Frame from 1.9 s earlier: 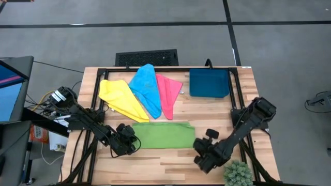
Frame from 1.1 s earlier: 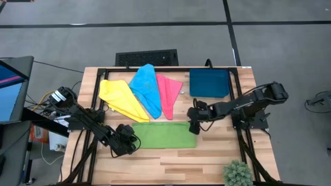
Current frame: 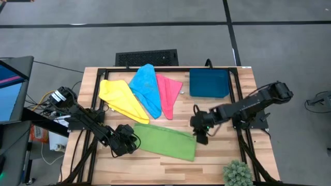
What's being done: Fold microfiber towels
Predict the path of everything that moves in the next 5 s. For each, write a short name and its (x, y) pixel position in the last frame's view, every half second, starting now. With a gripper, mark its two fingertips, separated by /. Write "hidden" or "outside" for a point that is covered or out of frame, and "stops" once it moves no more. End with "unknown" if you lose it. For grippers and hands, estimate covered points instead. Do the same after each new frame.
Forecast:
robot's right gripper: (193, 134)/(193, 130) (196, 143)/(197, 136) (193, 140)/(194, 135) (191, 136)/(192, 131) (190, 139)/(190, 133) (191, 139)/(191, 133) (192, 139)/(192, 139) (190, 137)/(190, 136) (194, 139)/(196, 132) stops

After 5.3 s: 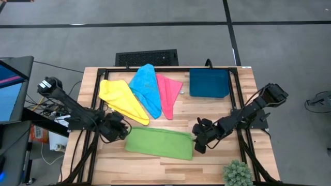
robot's left gripper: (125, 125)/(128, 128) (129, 130)/(133, 133) (141, 135)/(141, 135) (138, 140)/(138, 141) (142, 136)/(142, 136) (147, 134)/(148, 138) (157, 143)/(158, 147) (170, 151)/(170, 152) (176, 157)/(176, 157) (175, 157)/(175, 157) (168, 153)/(168, 153)
robot's right gripper: (193, 141)/(195, 135) (193, 148)/(195, 142) (189, 158)/(190, 156) (191, 157)/(192, 156) (192, 156)/(192, 155) (191, 162)/(191, 156) (191, 160)/(192, 154) (192, 158)/(192, 156) (192, 158)/(192, 156) (186, 157)/(186, 156) (180, 153)/(180, 152)

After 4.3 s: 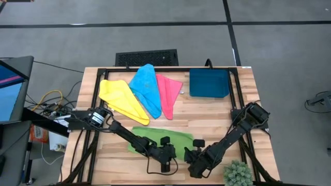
green microfiber towel: (161, 143) (159, 143) (157, 143) (156, 143) (155, 143) (155, 143) (154, 143) (154, 143) stops
robot's left gripper: (175, 156)/(175, 156) (173, 157)/(173, 157) (157, 151)/(157, 151) (154, 151)/(154, 151) (154, 150)/(154, 150) (154, 150)/(154, 150) (155, 149)/(155, 149) (156, 151)/(156, 151) (157, 149)/(157, 149) stops
robot's right gripper: (190, 159)/(190, 157) (182, 154)/(182, 153) (175, 154)/(175, 153) (168, 155)/(168, 154) (166, 156)/(166, 155) (165, 159)/(165, 158) (166, 159)/(165, 155) (165, 160)/(163, 152) (183, 153)/(180, 146) (182, 150)/(180, 143) (180, 145)/(179, 143)

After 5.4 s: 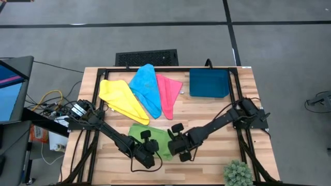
robot's left gripper: (157, 147)/(157, 147) (156, 146)/(156, 146) (156, 145)/(156, 145) (153, 140)/(153, 140) (151, 133)/(151, 133) (149, 135)/(149, 135) (149, 135)/(149, 135) (144, 136)/(144, 136) (139, 136)/(140, 137) (132, 137)/(135, 140) (130, 139)/(133, 141)
robot's right gripper: (177, 145)/(176, 142) (184, 146)/(183, 141) (177, 143)/(176, 139) (169, 138)/(169, 134) (162, 150)/(162, 145) (159, 155)/(159, 150) (159, 159)/(158, 154) (156, 152)/(156, 148) (155, 147)/(155, 142) (167, 138)/(168, 134) (162, 141)/(163, 137)

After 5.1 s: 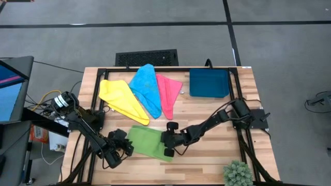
green microfiber towel: (151, 143) (150, 143) (149, 144) (148, 144) (148, 144) (150, 144) (153, 144) (156, 144) (159, 144) stops
robot's left gripper: (129, 140)/(132, 142) (127, 141)/(130, 142) (119, 146)/(125, 148) (120, 146)/(124, 148) (125, 148)/(125, 148) (130, 146)/(130, 146) (140, 145)/(140, 145) (146, 144)/(146, 144) (151, 144)/(151, 144) (155, 144)/(155, 144) (164, 149)/(164, 149)
robot's right gripper: (161, 141)/(162, 137) (159, 140)/(160, 135) (160, 144)/(161, 140) (160, 144)/(161, 140) (161, 149)/(162, 145) (162, 150)/(163, 147) (162, 148)/(163, 146) (169, 151)/(170, 149) (169, 146)/(170, 144) (173, 149)/(174, 147) (177, 153)/(178, 151)

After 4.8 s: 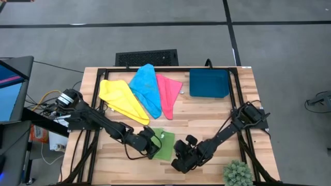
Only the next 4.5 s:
green microfiber towel: (161, 144) (162, 146) (162, 145) (161, 145) (161, 145) (162, 143) (166, 129) (188, 94) (202, 71) (202, 69)
robot's left gripper: (159, 148)/(159, 148) (167, 151)/(167, 151) (167, 154)/(169, 159) (157, 133)/(160, 139) (144, 118)/(147, 123) (143, 118)/(146, 124) (143, 119)/(146, 125) (143, 119)/(146, 125) (143, 114)/(147, 120) (143, 112)/(147, 117)
robot's right gripper: (175, 151)/(176, 149) (179, 156)/(180, 154) (179, 157)/(180, 155) (170, 154)/(177, 150) (168, 145)/(175, 143) (169, 142)/(170, 142) (170, 127)/(170, 127) (193, 90)/(194, 89) (208, 67)/(208, 67) (209, 65)/(209, 66)

